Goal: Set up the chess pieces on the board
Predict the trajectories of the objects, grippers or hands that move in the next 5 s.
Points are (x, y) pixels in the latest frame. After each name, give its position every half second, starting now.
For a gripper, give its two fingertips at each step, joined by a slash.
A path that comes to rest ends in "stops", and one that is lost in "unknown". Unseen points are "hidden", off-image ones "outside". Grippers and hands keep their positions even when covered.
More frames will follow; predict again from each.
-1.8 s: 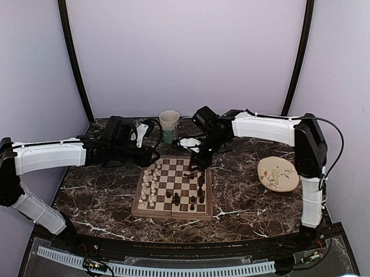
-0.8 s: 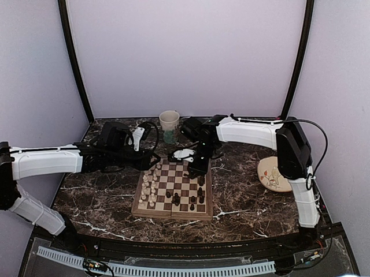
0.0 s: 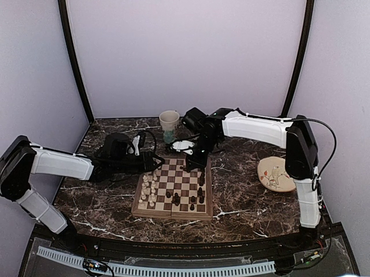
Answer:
black pawn: (185, 168) (184, 166) (184, 166) (181, 162) (172, 152) (166, 148) (165, 148) (166, 147) (168, 144) hidden (194, 169)
robot's left gripper: (157, 164)/(165, 161) (170, 165)/(174, 161) (177, 165)/(180, 162) (179, 164)/(180, 163) (169, 151)/(170, 150) (165, 148)/(167, 147) (165, 148)/(166, 147) (165, 148)/(166, 147) (168, 144)/(169, 144) (192, 148)/(194, 149) (194, 164)/(196, 165)
robot's right gripper: (188, 169)/(189, 168) (186, 166)/(186, 165) (185, 166)/(186, 165) (186, 167)/(186, 165) (191, 167)/(191, 165) (196, 166)/(197, 165) (193, 165)/(194, 163) (193, 168)/(195, 164) (191, 161)/(193, 156) (231, 139)/(234, 135) (240, 144)/(244, 140)

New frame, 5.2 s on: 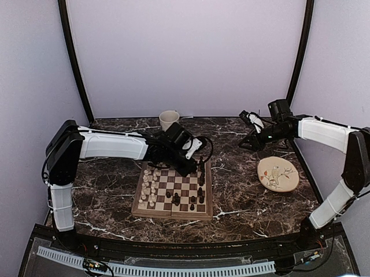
black pawn: (168, 194) (168, 194) (168, 194) (168, 194) (168, 194) (168, 194) (168, 194) (168, 194) (168, 194) (169, 193) (176, 184)
robot's left gripper: (194, 168)/(195, 169) (194, 171)/(195, 172) (193, 171)/(195, 173) (193, 170)/(196, 173) (189, 169)/(195, 174) (172, 179)/(177, 183) (167, 191)/(172, 196) (168, 191)/(172, 195) (169, 189)/(173, 193) (169, 191)/(172, 194) (175, 181)/(177, 183)

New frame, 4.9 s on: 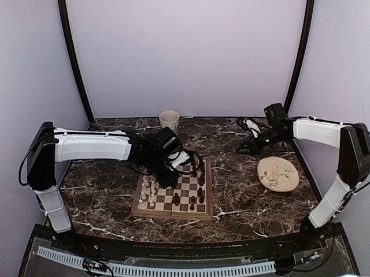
black pawn: (173, 186) (187, 177) (194, 178) (194, 178) (194, 178) (194, 178) hidden hidden hidden hidden hidden
black rook: (177, 202) (177, 202) (177, 202) (177, 202) (177, 202) (177, 202) (177, 202) (177, 202) (177, 202) (177, 201) (176, 194)
black pawn: (174, 201) (174, 201) (174, 201) (174, 201) (174, 201) (174, 201) (174, 201) (174, 201) (174, 201) (173, 201) (166, 206)
robot's left gripper: (174, 183)/(176, 185) (192, 173)/(194, 175) (194, 175)/(196, 177) (195, 175)/(197, 178) (192, 175)/(196, 179) (161, 164)/(168, 170) (133, 167)/(141, 172) (130, 167)/(138, 171) (130, 167)/(138, 172) (130, 167)/(139, 171) (133, 167)/(141, 172)
robot's right gripper: (237, 151)/(240, 147) (237, 151)/(240, 147) (237, 151)/(240, 147) (237, 151)/(240, 147) (237, 152)/(240, 148) (217, 146)/(219, 140) (182, 194)/(182, 187) (177, 199)/(176, 191) (177, 201)/(176, 196) (177, 200)/(177, 196) (175, 193)/(175, 190)

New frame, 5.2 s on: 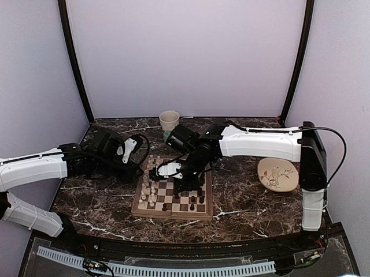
black rook: (176, 192) (186, 184) (195, 191) (203, 205) stops
black pawn: (164, 207) (156, 206) stops
robot's right gripper: (176, 192)/(176, 188) (188, 181)/(188, 178) (197, 195)/(197, 191) (203, 206)/(201, 202) (201, 207)/(200, 203) (200, 208)/(199, 203) (201, 208)/(200, 204) (201, 208)/(200, 204) (202, 208)/(201, 204) (193, 200)/(191, 193) (182, 198)/(181, 191)

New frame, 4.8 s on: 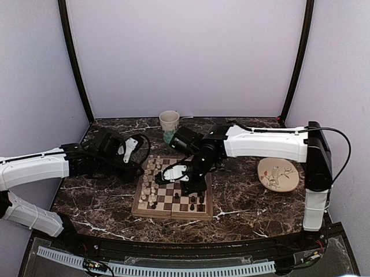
black pawn: (176, 196) (176, 196) (177, 195) (185, 189) (193, 185) stops
robot's left gripper: (135, 167)/(143, 172) (133, 165)/(142, 170) (133, 166)/(142, 170) (134, 166)/(142, 170) (134, 166)/(142, 171) (134, 166)/(142, 171) (135, 168)/(142, 173) (144, 188)/(149, 192) (155, 199)/(160, 202) (153, 204)/(159, 207) (153, 204)/(160, 208)
robot's right gripper: (184, 195)/(183, 188) (180, 198)/(179, 191) (177, 196)/(177, 193) (187, 187)/(187, 185) (193, 184)/(193, 182) (192, 186)/(193, 181) (189, 183)/(190, 177) (192, 180)/(192, 175) (199, 175)/(200, 169) stops

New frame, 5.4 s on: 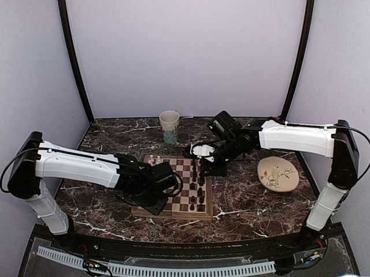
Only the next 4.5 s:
black pawn: hidden hidden hidden hidden (159, 204) (159, 204) (159, 204) hidden hidden (187, 148)
robot's left gripper: (153, 204)/(160, 208) (153, 204)/(160, 208) (152, 206)/(160, 210) (159, 203)/(166, 207) (147, 168)/(154, 170) (122, 148)/(132, 148) (116, 151)/(127, 151) (116, 152)/(126, 152) (117, 152)/(127, 152) (139, 155)/(148, 155)
robot's right gripper: (201, 175)/(202, 169) (201, 175)/(202, 169) (201, 175)/(201, 170) (201, 175)/(202, 170) (198, 174)/(199, 168) (163, 200)/(163, 193) (156, 206)/(158, 198) (159, 209)/(161, 202) (161, 204)/(162, 201) (177, 161)/(177, 158)

